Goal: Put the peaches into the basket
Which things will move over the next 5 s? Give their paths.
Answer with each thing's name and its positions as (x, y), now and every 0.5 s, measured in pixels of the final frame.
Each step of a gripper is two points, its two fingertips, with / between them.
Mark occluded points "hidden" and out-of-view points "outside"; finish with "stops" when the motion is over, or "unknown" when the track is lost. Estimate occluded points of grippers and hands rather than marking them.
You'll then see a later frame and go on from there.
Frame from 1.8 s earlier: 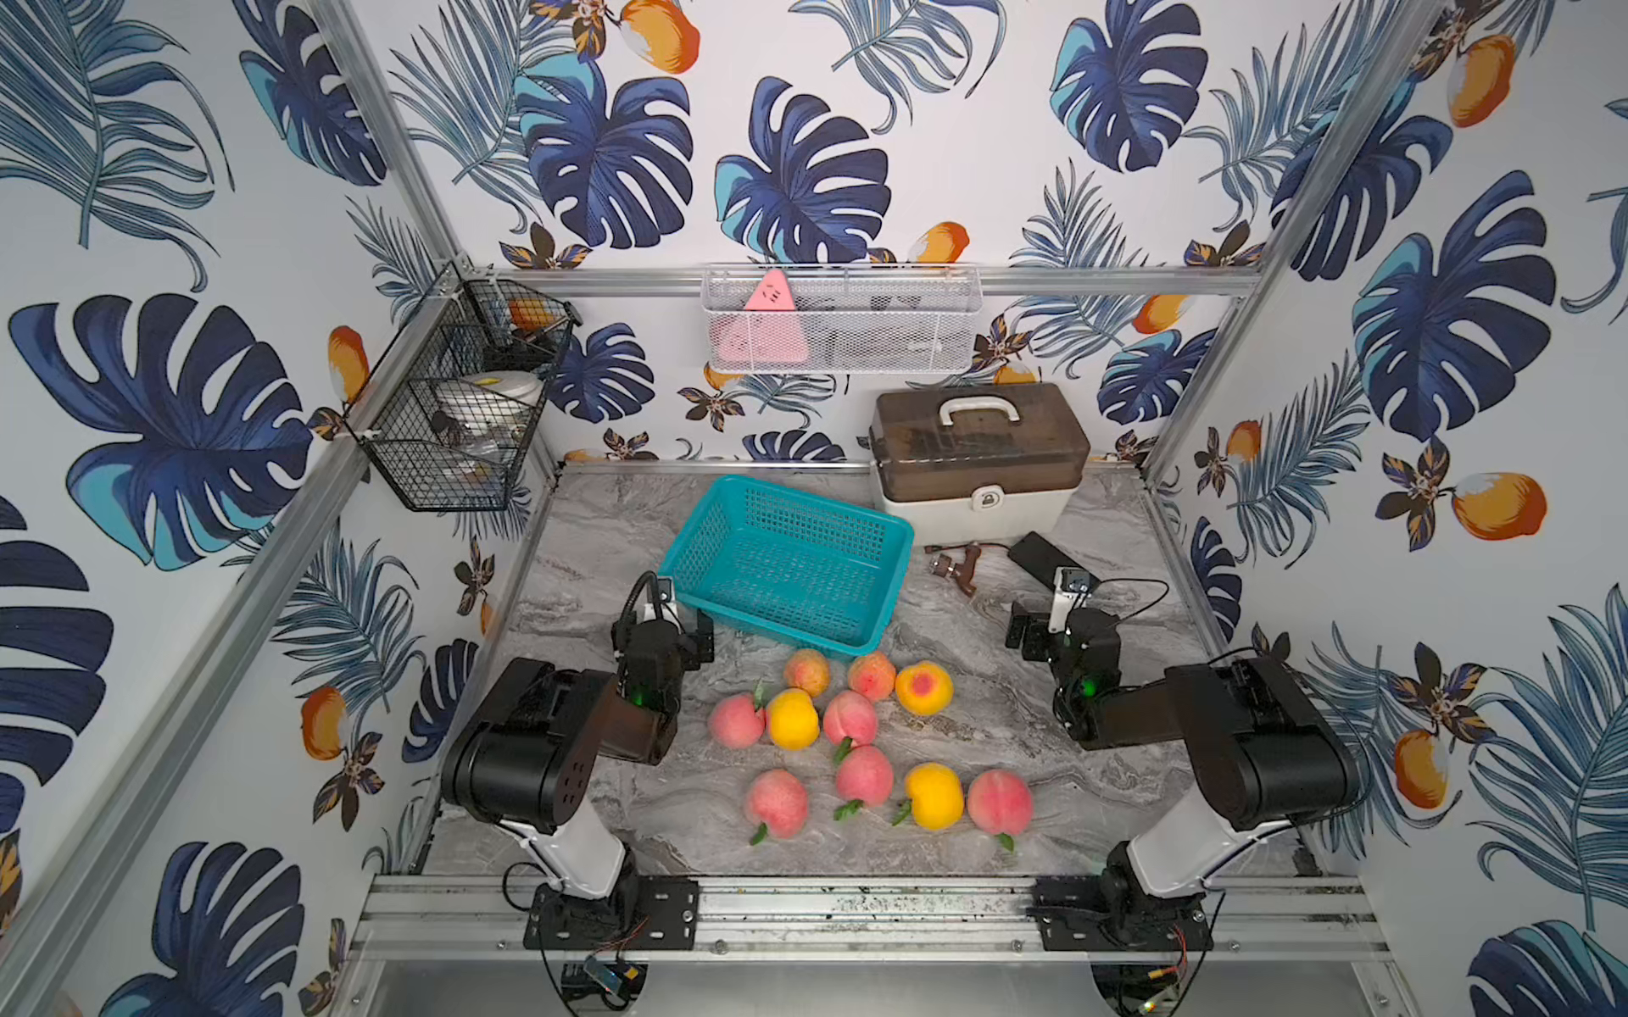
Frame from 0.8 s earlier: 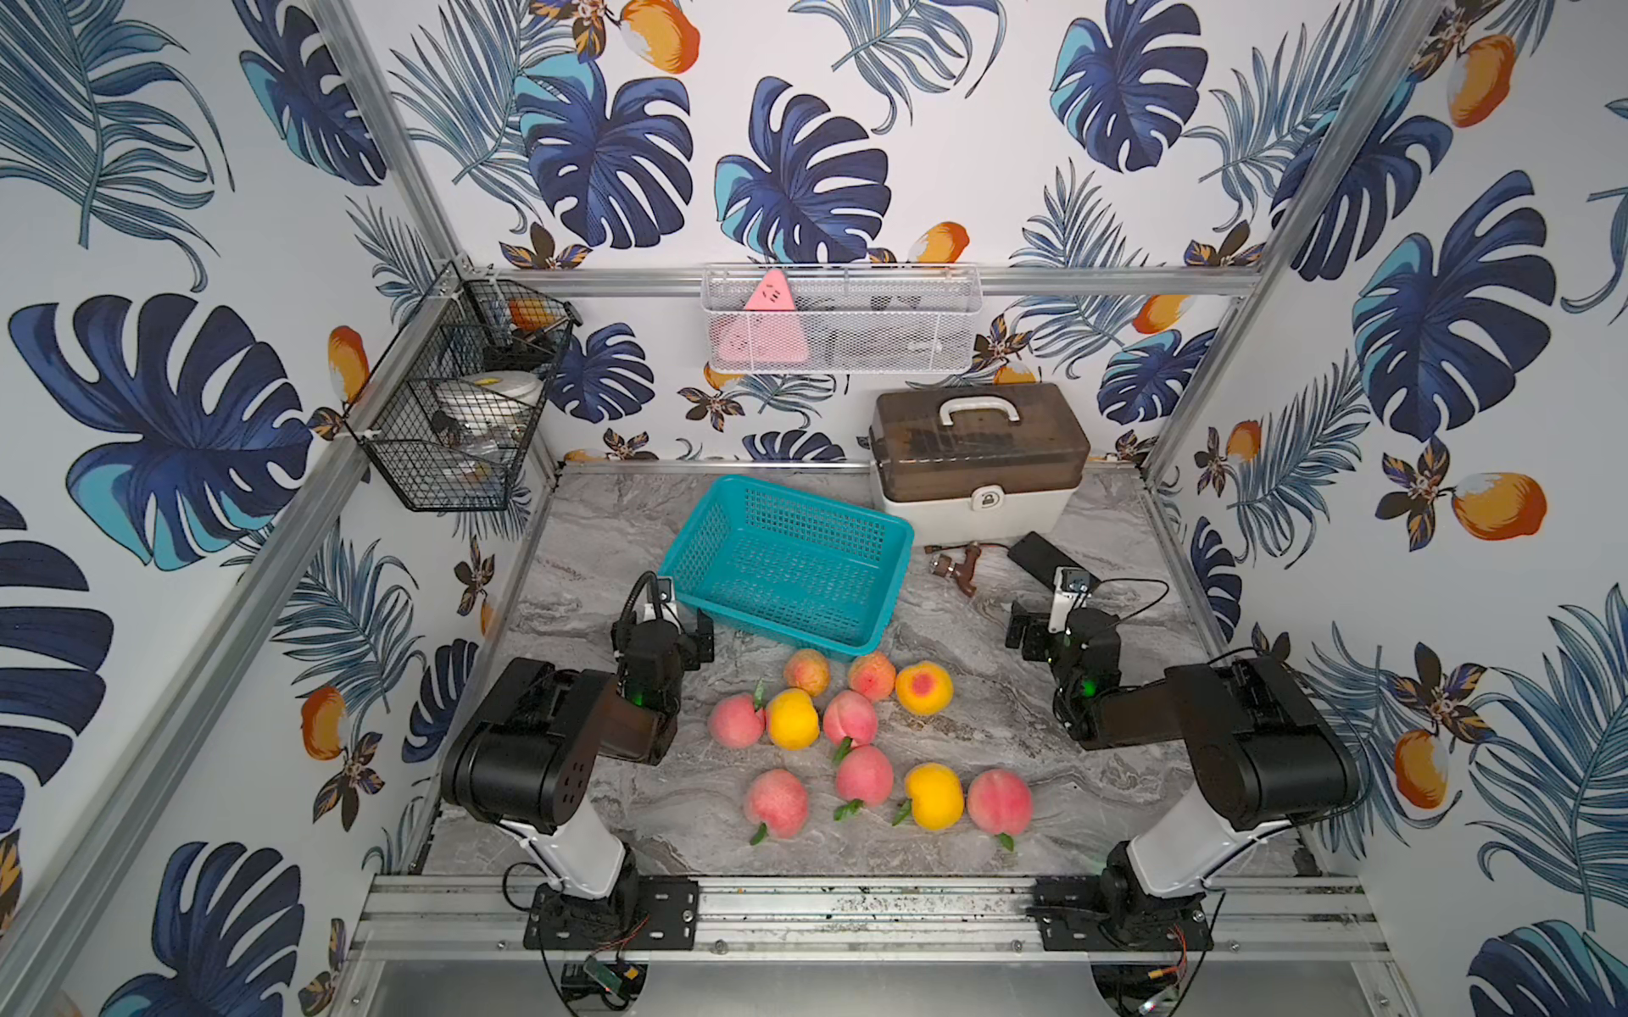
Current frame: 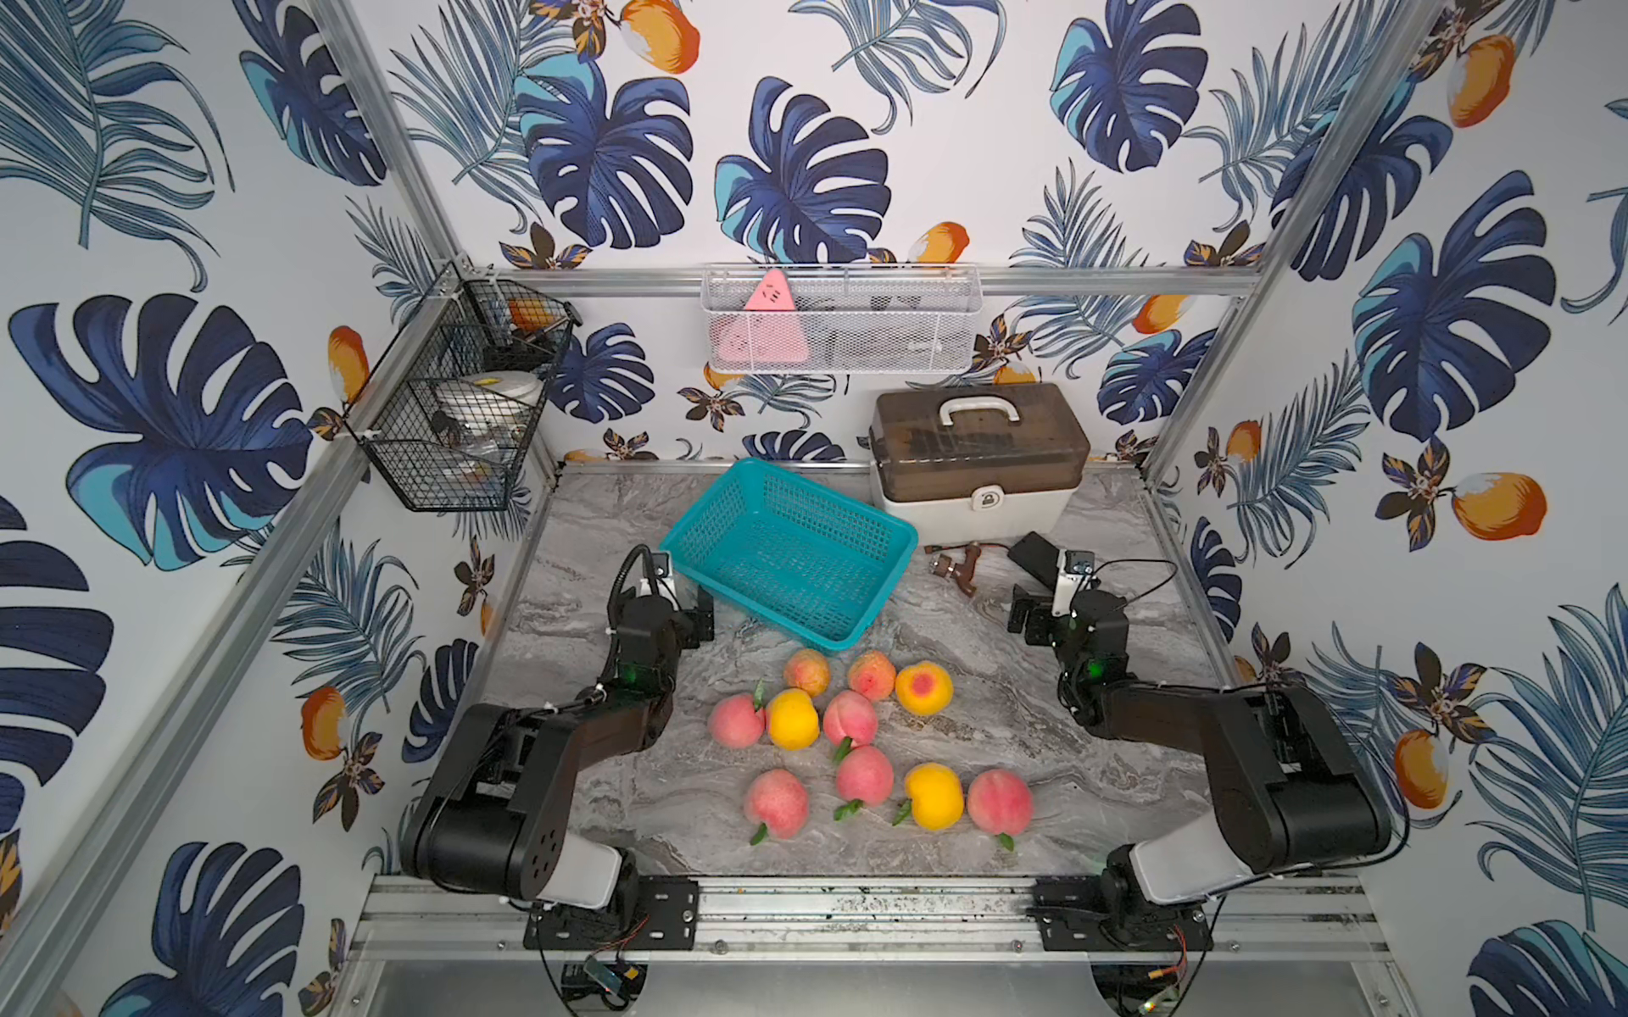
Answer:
pink peach: (738, 722) (738, 722) (738, 722) (738, 722) (738, 722) (738, 722) (738, 722) hidden (761, 625) (787, 593) hidden
robot's left gripper: (635, 591)/(699, 590) (642, 591)/(710, 590) (695, 626)/(763, 627) (699, 709)/(767, 707) (701, 725)/(768, 719) (706, 725)/(766, 719) (711, 722)/(756, 718) (710, 696)/(755, 693) (730, 640)/(775, 637) (762, 594)/(806, 594) (786, 564)/(828, 565)
robot's right gripper: (1016, 588)/(1079, 591) (1008, 549)/(1074, 552) (966, 583)/(1029, 575) (932, 656)/(986, 636) (918, 687)/(970, 664) (911, 689)/(962, 665) (910, 686)/(961, 663) (907, 674)/(959, 650) (896, 652)/(947, 627) (892, 606)/(945, 583) (897, 574)/(949, 558)

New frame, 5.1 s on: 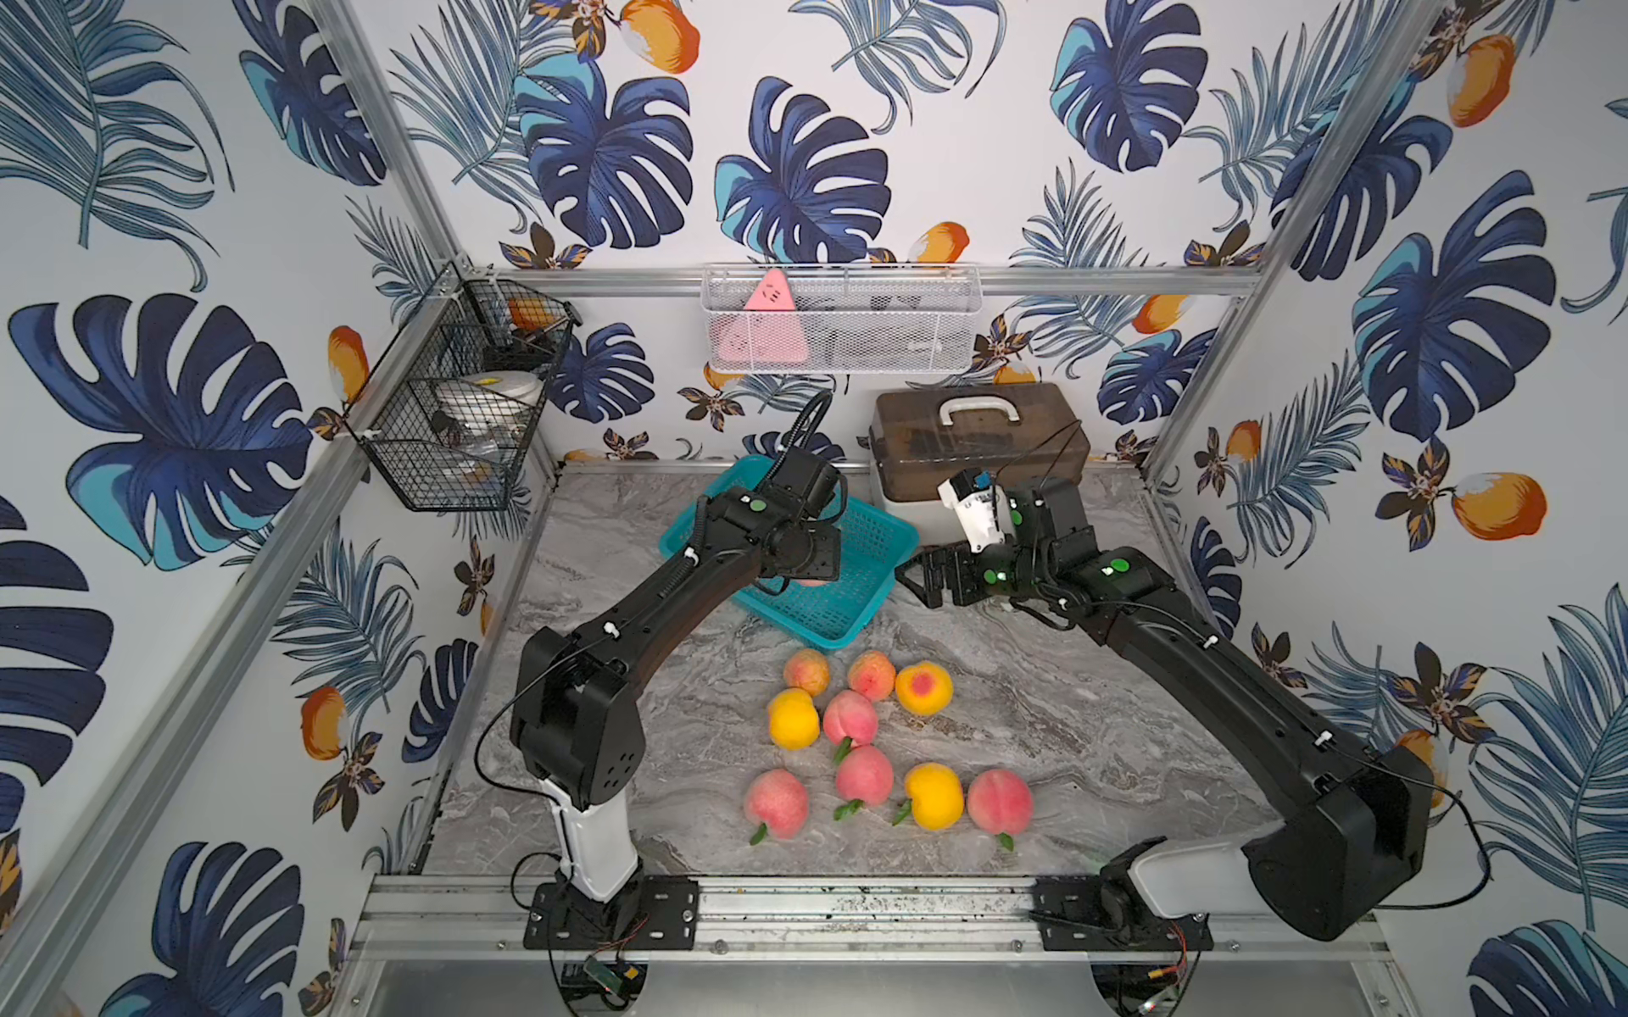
robot's left gripper: (788, 559)/(830, 560) (781, 538)/(821, 539) (755, 529)/(793, 531) (755, 521)/(792, 524) (753, 513)/(789, 517) (754, 515)/(788, 520) (745, 520)/(784, 525) (733, 511)/(787, 517) (725, 506)/(784, 510) (740, 551)/(804, 558) (768, 607)/(831, 616)
robot's right gripper: (897, 573)/(949, 557) (894, 568)/(946, 556) (892, 569)/(942, 557) (891, 572)/(940, 560) (887, 574)/(935, 563) (884, 578)/(932, 568) (881, 576)/(929, 566) (890, 570)/(940, 560) (915, 596)/(970, 588) (922, 635)/(978, 630) (913, 669)/(969, 665)

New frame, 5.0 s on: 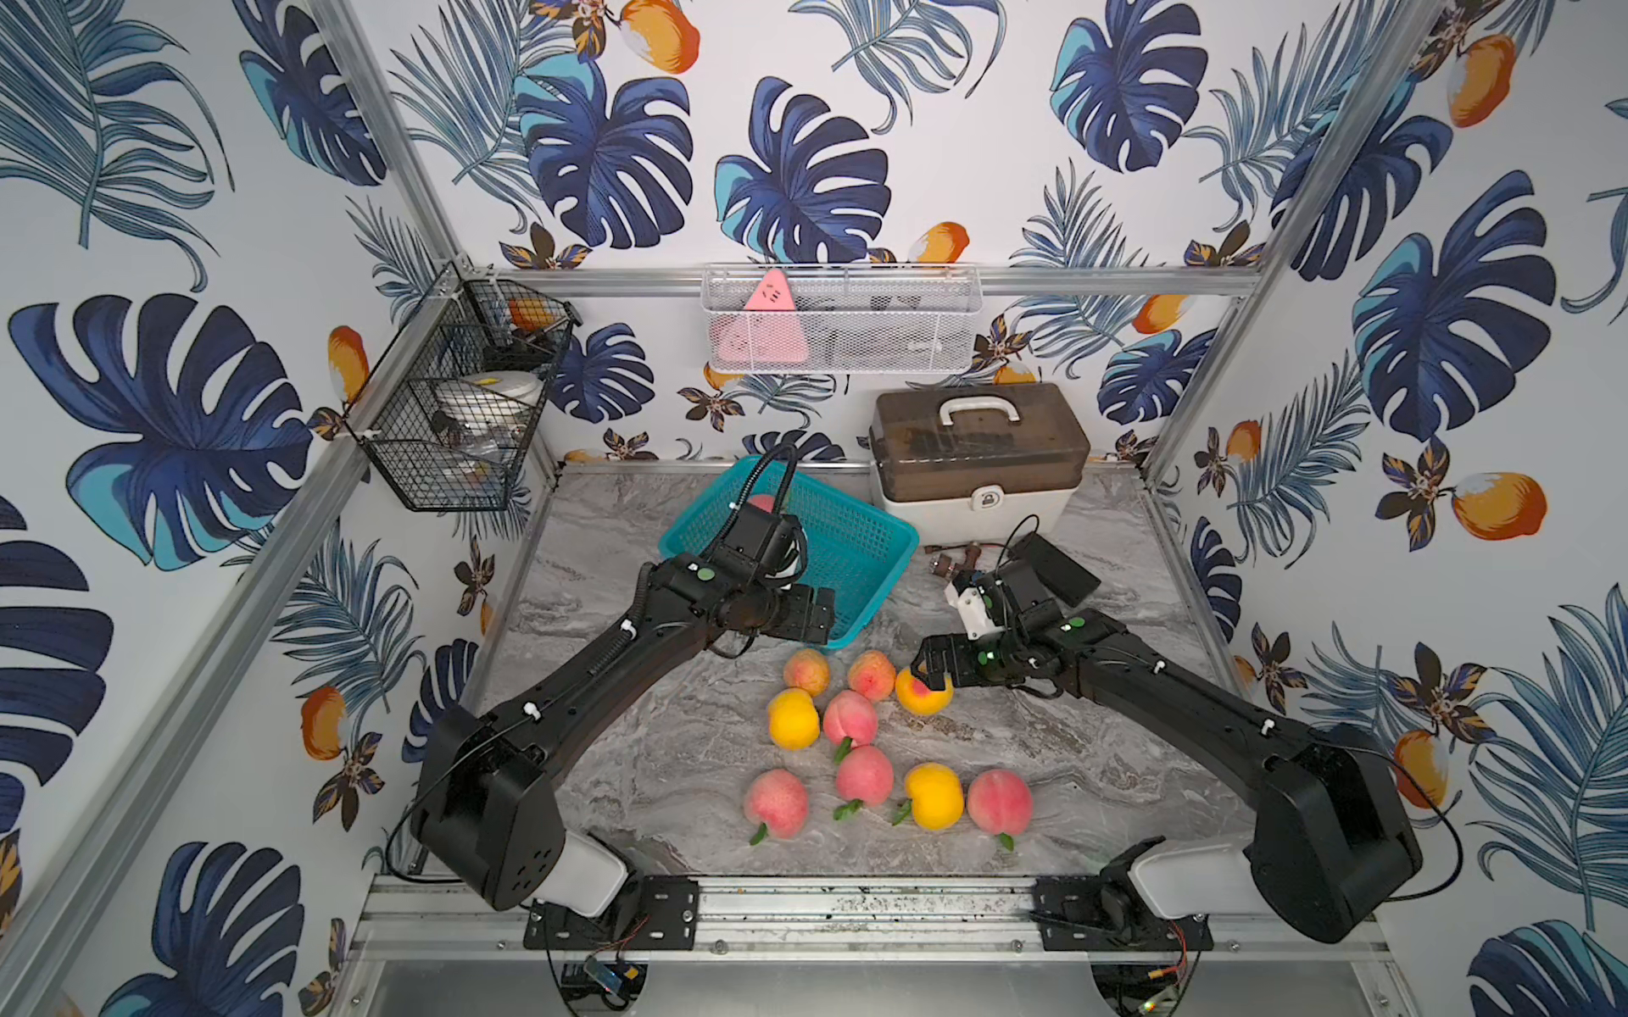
yellow peach with red blush: (923, 689) (923, 689) (929, 686) (932, 679) (934, 667) (933, 656) (920, 648) (908, 640) (900, 634) stops
robot's left gripper: (769, 610)/(832, 620) (785, 637)/(846, 645) (791, 639)/(851, 647) (795, 644)/(854, 649) (800, 644)/(859, 647) (818, 638)/(874, 635) (839, 633)/(891, 623) (858, 633)/(904, 617) (864, 633)/(909, 616) (876, 637)/(918, 622) (880, 637)/(918, 623)
robot's right gripper: (912, 670)/(968, 666) (906, 684)/(961, 681) (904, 689)/(955, 686) (910, 687)/(950, 684) (913, 679)/(953, 675) (912, 662)/(952, 651) (902, 667)/(939, 642) (891, 662)/(923, 628) (882, 655)/(912, 619) stops

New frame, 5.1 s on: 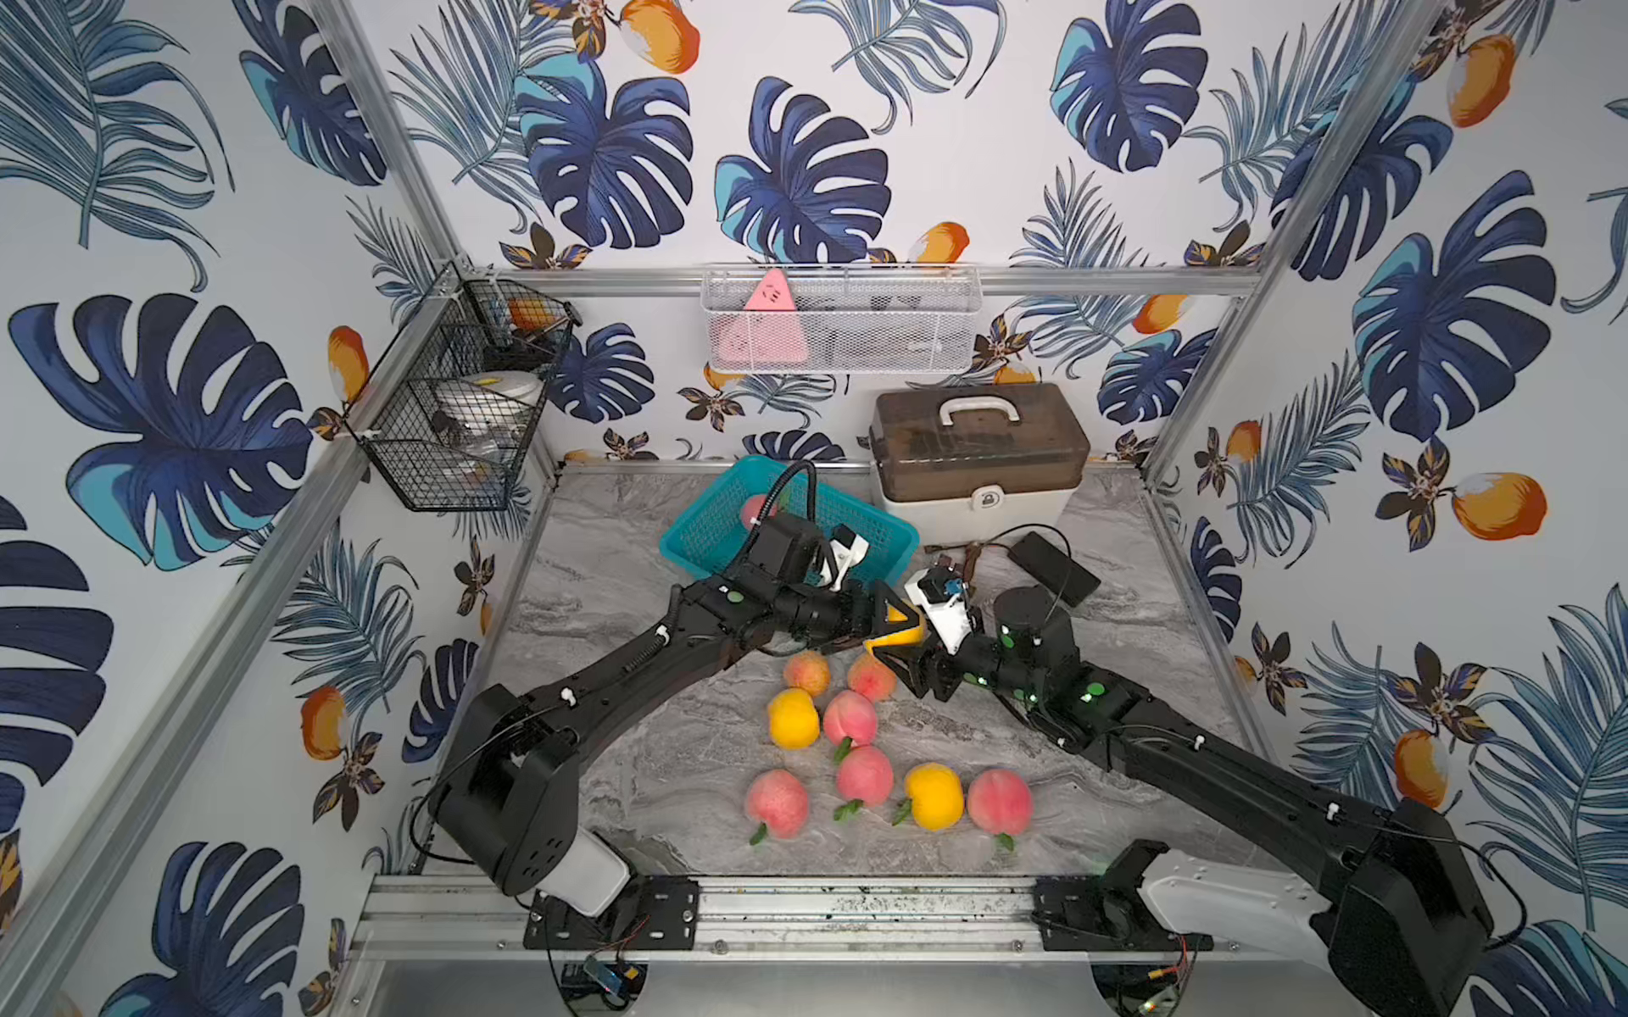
yellow peach with red blush: (895, 625) (895, 613) (878, 590) (846, 563) hidden hidden hidden hidden hidden hidden hidden
robot's left gripper: (880, 635)/(918, 622) (879, 623)/(918, 611) (857, 586)/(900, 578) (824, 562)/(871, 557) (806, 538)/(853, 538) (795, 518)/(842, 524) (794, 515)/(839, 524) (789, 513)/(833, 525) (781, 519)/(823, 531) stops
robot's right gripper: (875, 650)/(905, 615) (875, 638)/(917, 599) (890, 622)/(940, 591) (893, 617)/(944, 589) (891, 621)/(941, 593) (884, 629)/(932, 598) (885, 628)/(933, 598) (881, 634)/(928, 605) stops

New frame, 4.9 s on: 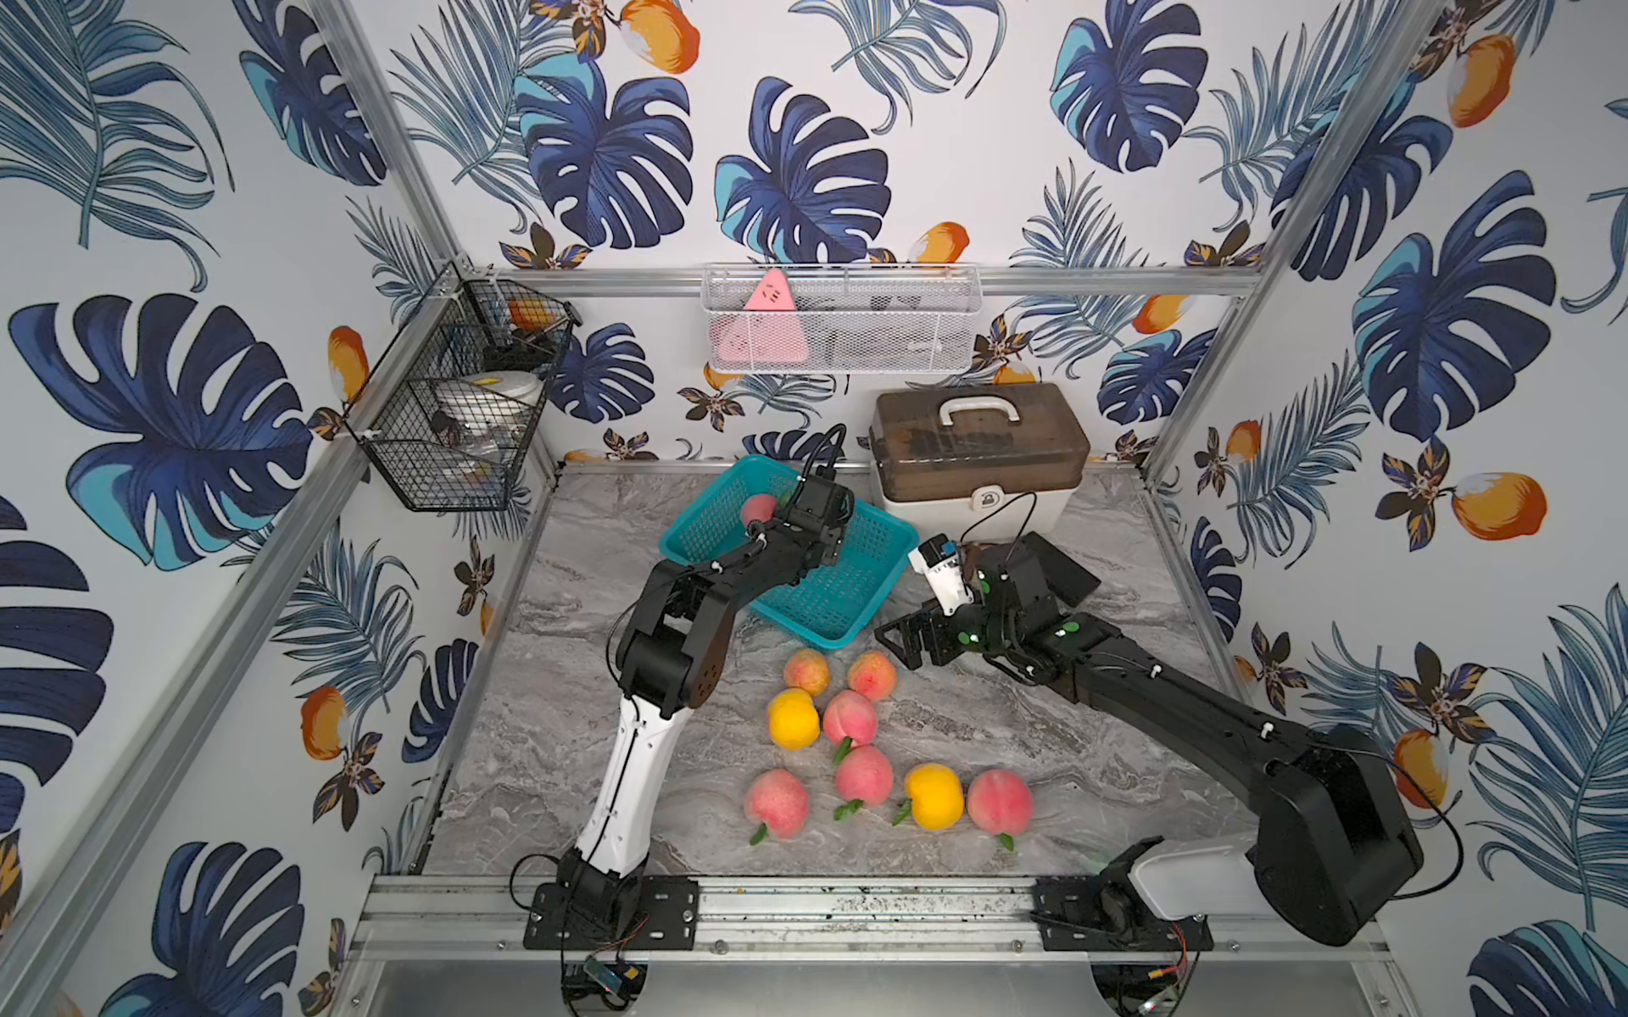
robot's left gripper: (782, 522)/(823, 535) (780, 522)/(824, 536) (779, 513)/(829, 529) (775, 483)/(829, 500) (769, 514)/(831, 530) (745, 600)/(810, 616) (747, 680)/(815, 692) (762, 754)/(831, 778) (743, 781)/(812, 807) (742, 790)/(810, 815) (745, 798)/(812, 821)
robot's right gripper: (876, 634)/(922, 609) (877, 630)/(922, 605) (880, 626)/(925, 600) (888, 626)/(936, 602) (905, 656)/(955, 636) (899, 720)/(950, 692) (890, 790)/(932, 743) (886, 824)/(917, 767) (883, 849)/(904, 787) stops

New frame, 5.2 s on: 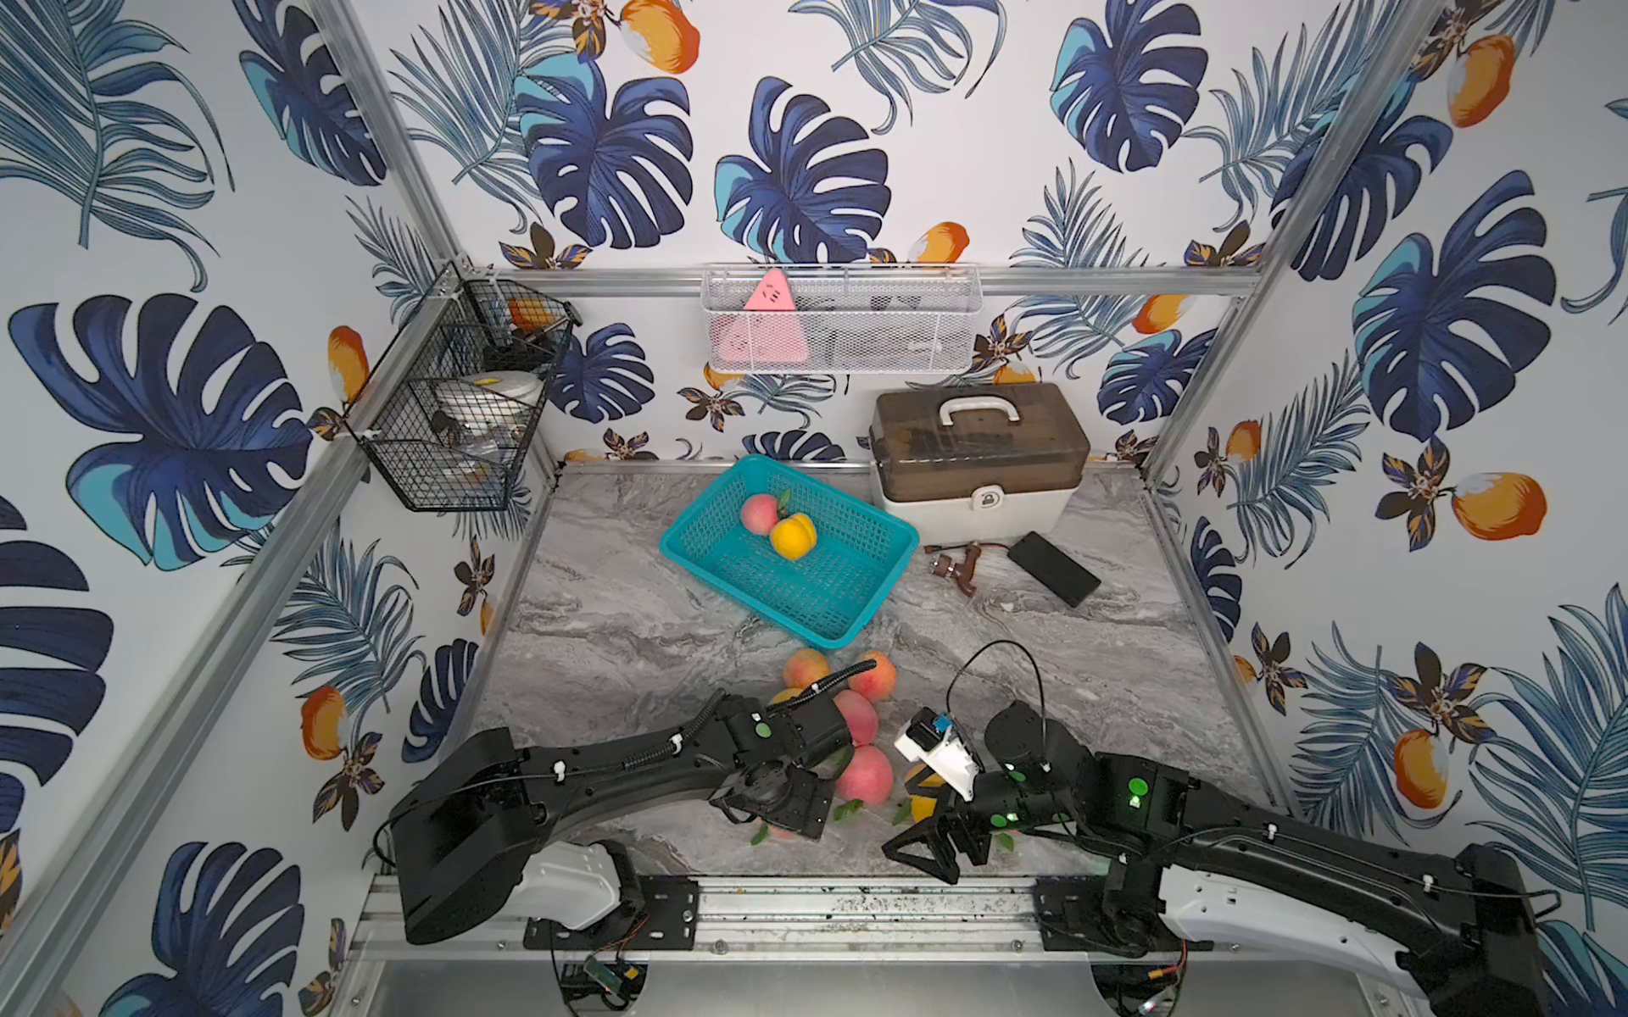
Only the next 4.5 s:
robot's left gripper: (747, 799)/(813, 822) (752, 800)/(813, 820) (763, 785)/(822, 803) (781, 754)/(841, 773) (809, 704)/(869, 727) (813, 630)/(872, 647) (822, 573)/(879, 583) (824, 556)/(876, 563) (817, 546)/(866, 548) (816, 549)/(865, 553)
robot's right gripper: (885, 851)/(907, 792) (884, 847)/(908, 788) (883, 826)/(911, 768) (886, 810)/(917, 753) (887, 773)/(923, 721) (904, 717)/(943, 682) (898, 668)/(940, 641) (903, 626)/(949, 605) stops

